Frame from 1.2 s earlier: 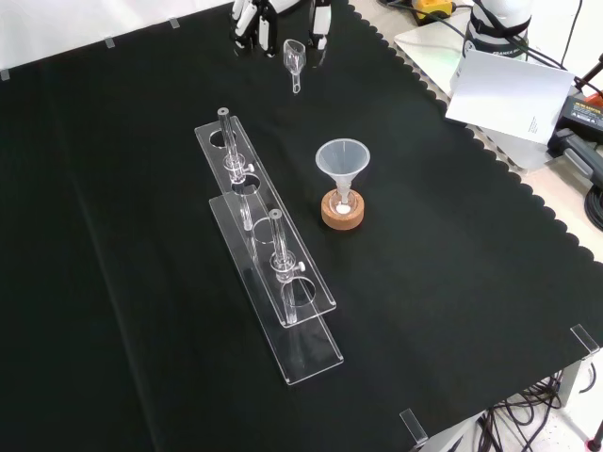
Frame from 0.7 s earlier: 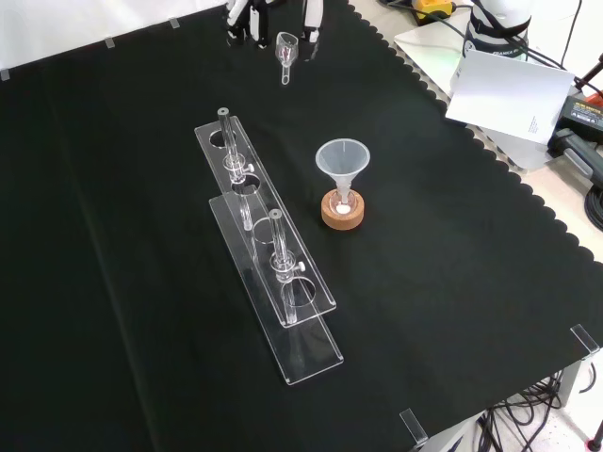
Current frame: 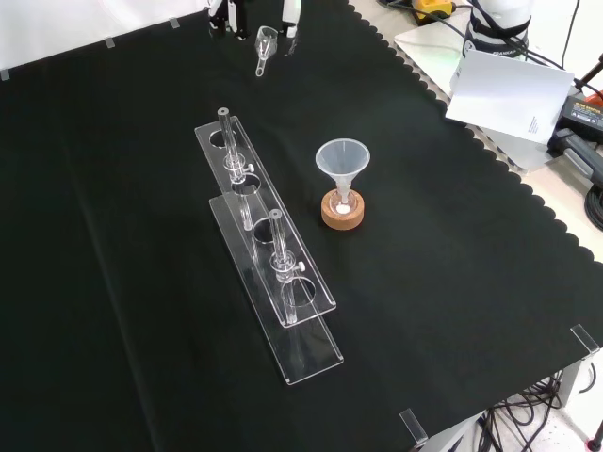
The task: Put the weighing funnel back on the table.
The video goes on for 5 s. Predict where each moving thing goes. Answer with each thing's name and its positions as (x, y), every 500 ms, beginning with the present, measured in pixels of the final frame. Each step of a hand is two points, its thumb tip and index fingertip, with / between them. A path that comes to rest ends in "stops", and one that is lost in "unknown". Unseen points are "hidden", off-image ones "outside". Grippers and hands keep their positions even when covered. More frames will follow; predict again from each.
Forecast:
clear glass weighing funnel: (265, 47) (255, 53) (236, 59) (225, 82) (220, 101) (218, 117) (218, 127) (218, 131) (219, 135) stops
white and black robot hand: (287, 51)/(242, 39) (279, 56)/(233, 44) (259, 62)/(215, 51) (246, 85)/(204, 75) (239, 103)/(200, 96) (235, 118)/(198, 112) (235, 126)/(199, 121) (235, 129)/(198, 125) (235, 133)/(197, 129) stops

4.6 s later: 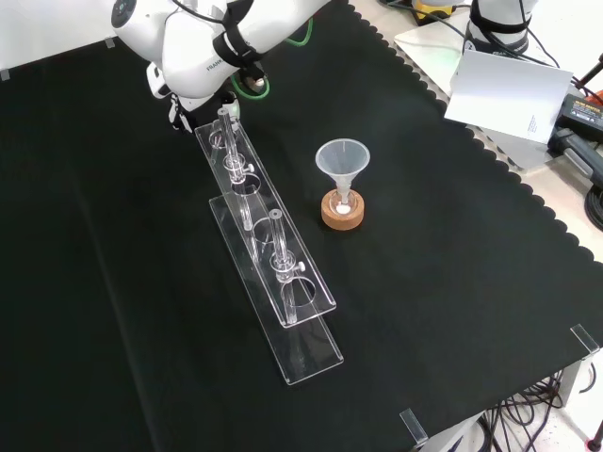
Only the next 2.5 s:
white and black robot hand: (235, 136)/(196, 133) (235, 137)/(196, 134) (234, 137)/(184, 141) (236, 133)/(177, 135) (239, 117)/(173, 109) (253, 93)/(182, 78)

